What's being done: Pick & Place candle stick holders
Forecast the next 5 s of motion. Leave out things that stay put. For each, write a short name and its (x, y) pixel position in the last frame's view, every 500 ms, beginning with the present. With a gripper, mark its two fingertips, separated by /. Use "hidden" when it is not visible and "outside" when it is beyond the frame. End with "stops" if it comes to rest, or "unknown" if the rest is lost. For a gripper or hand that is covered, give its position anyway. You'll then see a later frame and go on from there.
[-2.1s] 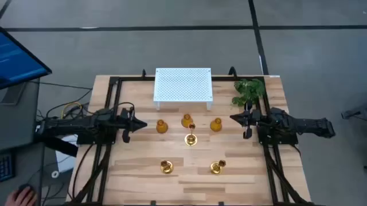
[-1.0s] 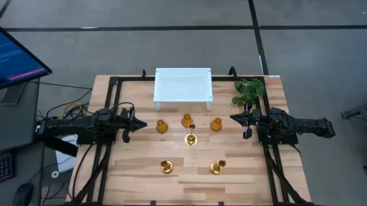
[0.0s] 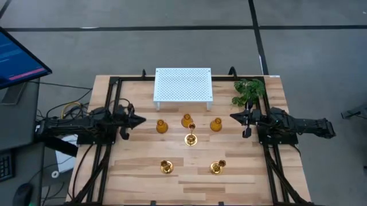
left gripper: (146, 119)/(146, 120) (149, 107)/(149, 108) (155, 101)/(155, 103) (154, 100)/(154, 101) (153, 103)/(153, 104) (153, 104)/(154, 108) (153, 103)/(154, 109) (155, 104)/(157, 110) (166, 114)/(167, 119) (175, 118)/(175, 125) (184, 123)/(183, 130)
right gripper: (230, 114)/(230, 116) (239, 104)/(239, 105) (238, 100)/(238, 102) (224, 108)/(224, 112) (207, 116)/(208, 124) (197, 123)/(198, 133) (193, 126)/(193, 136) (196, 127)/(197, 136) (202, 119)/(204, 128) (208, 117)/(209, 124) (213, 114)/(215, 121)

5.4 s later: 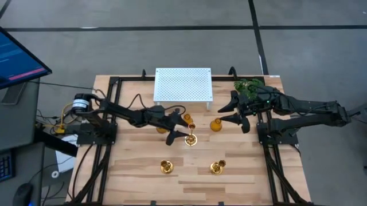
tall gold candlestick holder: (191, 135) (191, 135) (191, 135) (191, 135) (191, 136) (191, 131) (185, 114) (176, 91) (167, 69) (165, 64) (164, 63)
left gripper: (190, 127)/(189, 135) (191, 128)/(190, 136) (192, 129)/(191, 136) (192, 130)/(192, 135) (193, 131)/(193, 134) (192, 126)/(192, 128) (185, 109)/(185, 110) (177, 86)/(177, 88) (169, 63)/(169, 65) (166, 58)/(166, 59) (165, 57)/(165, 58)

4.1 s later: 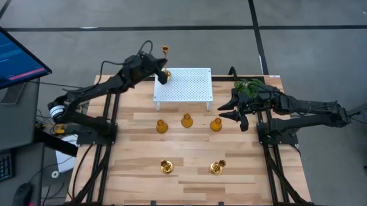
left gripper: (167, 59)/(167, 60) (165, 58)/(166, 59) (165, 57)/(165, 58) (166, 57)/(166, 58) (164, 57)/(166, 59) (163, 57)/(167, 61) (159, 60)/(164, 66) (152, 65)/(156, 74) (147, 71)/(150, 82) (148, 79)/(152, 89) (150, 87)/(154, 96)
right gripper: (217, 109)/(218, 115) (217, 109)/(218, 115) (217, 109)/(218, 115) (217, 109)/(218, 115) (217, 109)/(218, 115) (217, 109)/(218, 115) (218, 111)/(219, 116) (218, 113)/(220, 119) (220, 119)/(221, 125) (224, 136)/(225, 144) (228, 154)/(230, 162)

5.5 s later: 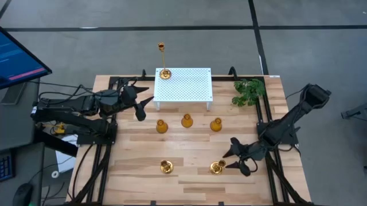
medium gold candlestick holder: (218, 167) (218, 167) (218, 167) (218, 166) (217, 165) (214, 148) (207, 118) (197, 95) (188, 72) (188, 62) (183, 65)
right gripper: (222, 157)/(225, 167) (218, 162)/(221, 172) (214, 160)/(217, 169) (215, 162)/(217, 167) (214, 163)/(215, 164) (211, 147)/(212, 148) (205, 116)/(205, 118) (195, 92)/(195, 94) (184, 68)/(184, 70) (185, 59)/(185, 60) (180, 61)/(180, 62)

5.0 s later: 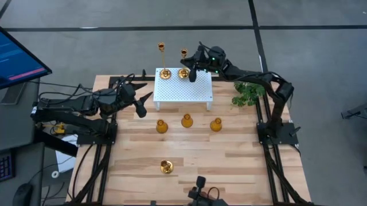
right gripper: (180, 61)/(180, 62) (180, 60)/(180, 61) (181, 58)/(180, 62) (181, 57)/(179, 64) (183, 55)/(180, 65) (193, 56)/(190, 65) (222, 66)/(218, 74) (236, 91)/(235, 98) (235, 113)/(237, 118) (225, 121)/(228, 126) (214, 129)/(215, 134)

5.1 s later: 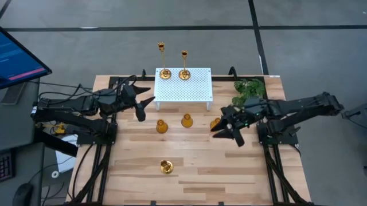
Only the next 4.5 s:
left gripper: (151, 88)/(155, 97) (153, 92)/(157, 101) (154, 95)/(157, 104) (154, 95)/(157, 105) (154, 94)/(157, 104) (154, 93)/(157, 102) (153, 93)/(156, 102) (144, 91)/(147, 100) (137, 90)/(141, 98) (135, 89)/(138, 98)
right gripper: (210, 131)/(212, 137) (203, 138)/(205, 144) (196, 145)/(197, 151) (192, 156)/(193, 161) (183, 154)/(185, 162) (174, 151)/(177, 162) (171, 153)/(175, 165) (171, 152)/(175, 163) (168, 155)/(171, 166) (163, 162)/(165, 174)

